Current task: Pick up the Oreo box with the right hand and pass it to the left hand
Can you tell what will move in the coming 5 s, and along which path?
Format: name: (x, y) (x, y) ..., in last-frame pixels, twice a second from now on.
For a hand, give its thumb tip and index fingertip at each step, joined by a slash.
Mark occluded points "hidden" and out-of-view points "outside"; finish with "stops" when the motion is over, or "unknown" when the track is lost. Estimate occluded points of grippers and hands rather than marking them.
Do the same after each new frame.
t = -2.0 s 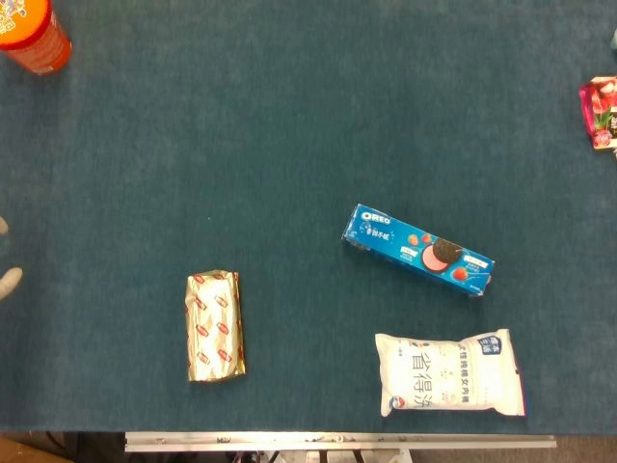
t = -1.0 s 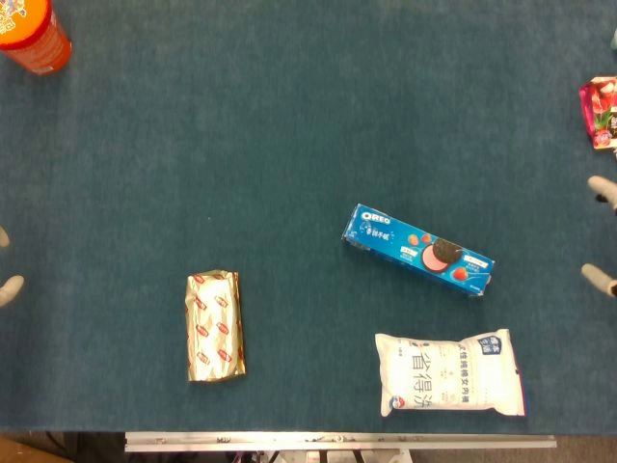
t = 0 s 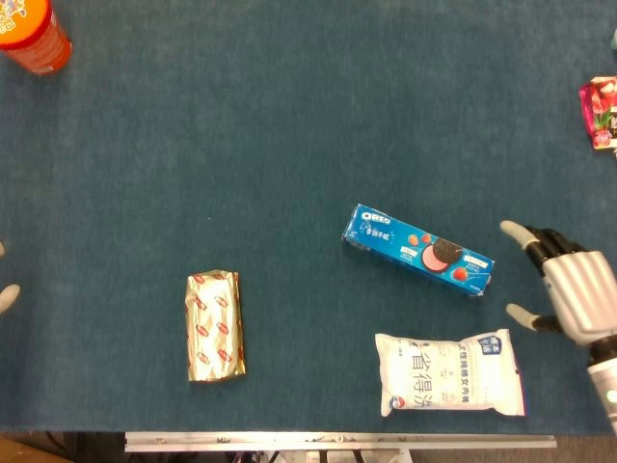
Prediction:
blue Oreo box: (418, 250) (418, 250) (418, 250) (419, 249) (425, 244) (432, 239) stops
left robot hand: (16, 287)/(2, 253) (12, 290)/(0, 255) (9, 292)/(0, 257) (7, 294)/(0, 258) (10, 297)/(0, 261) (12, 299)/(0, 263) stops
right robot hand: (509, 308)/(502, 225) (468, 305)/(457, 225) (449, 305)/(432, 228) (460, 298)/(442, 222) (478, 282)/(468, 203) (485, 271)/(479, 194) (468, 278)/(458, 208) (476, 274)/(463, 210) (475, 276)/(462, 212) (473, 275)/(463, 220) (472, 273)/(468, 229)

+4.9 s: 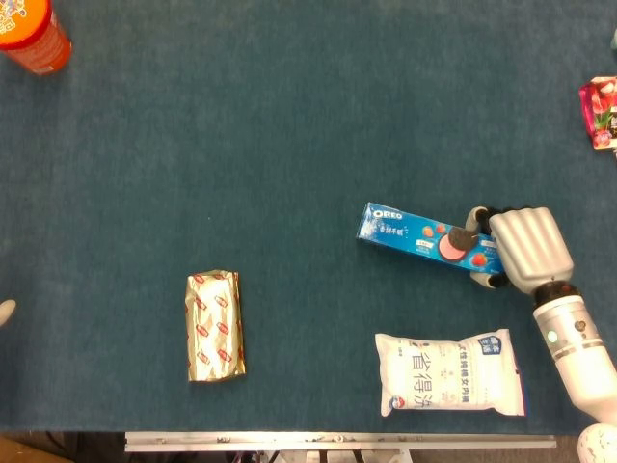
blue Oreo box: (434, 239) (429, 238) (421, 231) (412, 222) (405, 218) (395, 220) (385, 217) (370, 211) (354, 210) (349, 209) (348, 212)
left robot hand: (14, 303)/(0, 266) (21, 301)/(5, 267) (88, 290)/(80, 231) (168, 279)/(176, 195) (227, 255)/(240, 170) (246, 241)/(252, 151) (266, 244)/(270, 151) (275, 239)/(279, 147) (282, 243)/(288, 153) (293, 248)/(300, 159) (299, 245)/(305, 169)
right robot hand: (472, 274)/(469, 230) (469, 271)/(464, 228) (463, 262)/(457, 216) (457, 254)/(449, 207) (450, 250)/(441, 203) (439, 250)/(430, 204) (430, 246)/(420, 201) (415, 240)/(405, 195) (400, 237)/(389, 192) (395, 237)/(384, 192) (393, 239)/(382, 194)

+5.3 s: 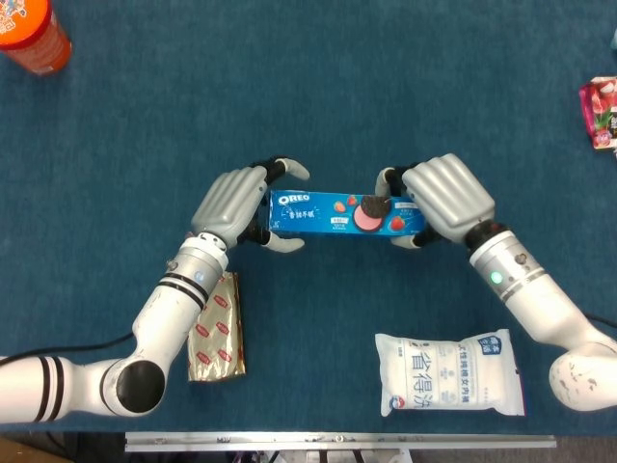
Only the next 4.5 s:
blue Oreo box: (347, 213) (347, 215) (346, 215) (344, 212) (340, 206) (334, 201) (333, 194) (334, 193) (329, 194) (328, 191)
left robot hand: (302, 242)/(308, 176) (302, 240)/(301, 188) (302, 238)/(297, 193) (300, 232)/(293, 188) (295, 223)/(286, 178) (289, 212)/(277, 169) (289, 209)/(274, 167) (288, 213)/(276, 169) (284, 214)/(271, 170) (285, 211)/(268, 169)
right robot hand: (392, 240)/(381, 195) (392, 241)/(381, 196) (392, 241)/(380, 197) (390, 240)/(379, 196) (390, 239)/(377, 191) (394, 238)/(372, 184) (398, 240)/(368, 146) (405, 246)/(373, 149) (410, 252)/(375, 156) (427, 248)/(392, 153)

